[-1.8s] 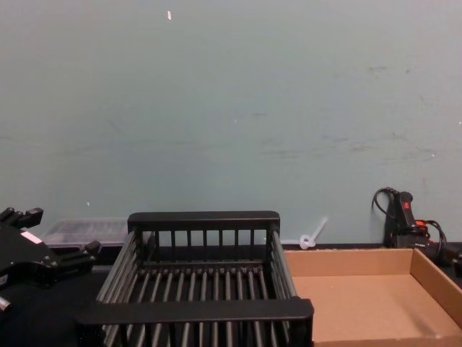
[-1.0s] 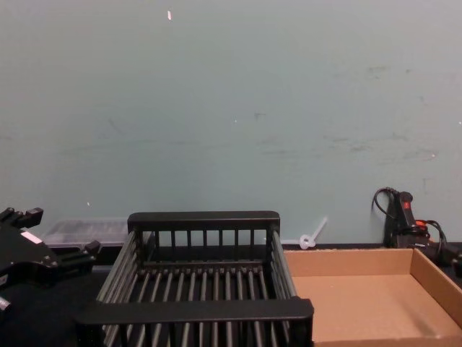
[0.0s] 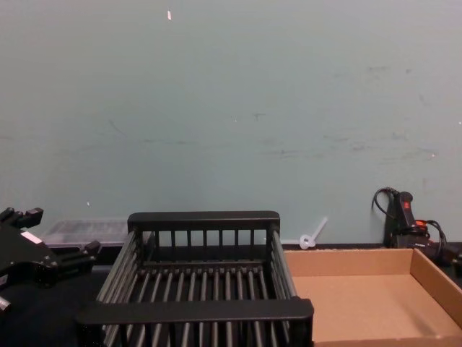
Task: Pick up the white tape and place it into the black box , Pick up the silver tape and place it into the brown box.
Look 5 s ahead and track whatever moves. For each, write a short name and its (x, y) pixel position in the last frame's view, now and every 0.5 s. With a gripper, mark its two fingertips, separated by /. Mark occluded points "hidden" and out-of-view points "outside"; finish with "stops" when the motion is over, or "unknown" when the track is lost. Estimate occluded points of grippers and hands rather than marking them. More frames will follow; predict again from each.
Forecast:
right gripper: (455, 265)/(461, 236) (455, 265)/(461, 236) (455, 264)/(461, 234) (457, 265)/(461, 236) (456, 267)/(461, 238) (445, 273)/(461, 242) (437, 287)/(461, 253) outside outside outside outside

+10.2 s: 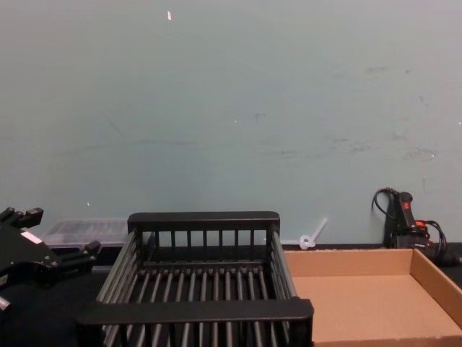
white tape roll: hidden hidden (437, 346) (427, 345) (405, 318) (382, 295) (354, 280) (319, 267) (285, 255) (250, 252) (235, 252)
right gripper: outside outside (454, 346)/(460, 340) (444, 322)/(449, 315) (417, 291)/(423, 284) (392, 265)/(398, 258) (363, 251)/(369, 244) (328, 239)/(333, 231) (295, 227)/(300, 220) (259, 226)/(265, 218) (244, 225)/(249, 218)

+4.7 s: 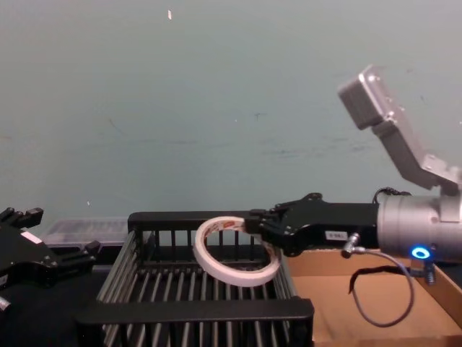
white tape roll: (237, 252) (234, 252) (232, 278) (232, 316) stops
right gripper: (245, 225)/(250, 218) (242, 226)/(247, 218) (237, 228)/(247, 216) (230, 234)/(252, 210) (229, 233)/(261, 200) (251, 220)/(284, 186) (292, 239)/(324, 200) (330, 289)/(362, 242) (341, 335)/(373, 298) (336, 346)/(367, 332) outside

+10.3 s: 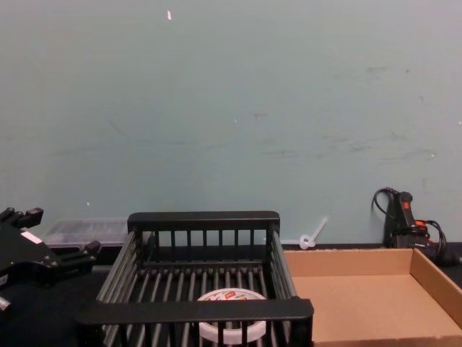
silver tape roll: hidden (387, 346) (384, 324) (381, 302) (380, 294) (381, 308) (384, 312) stops
right gripper: outside (387, 331)/(396, 319) (384, 308)/(393, 298) (381, 285)/(389, 277) (379, 272)/(388, 264) (378, 273)/(389, 264) (369, 278)/(396, 260) (368, 277)/(404, 252) (380, 252)/(419, 228) (419, 249)/(461, 224) (434, 264)/(461, 237)

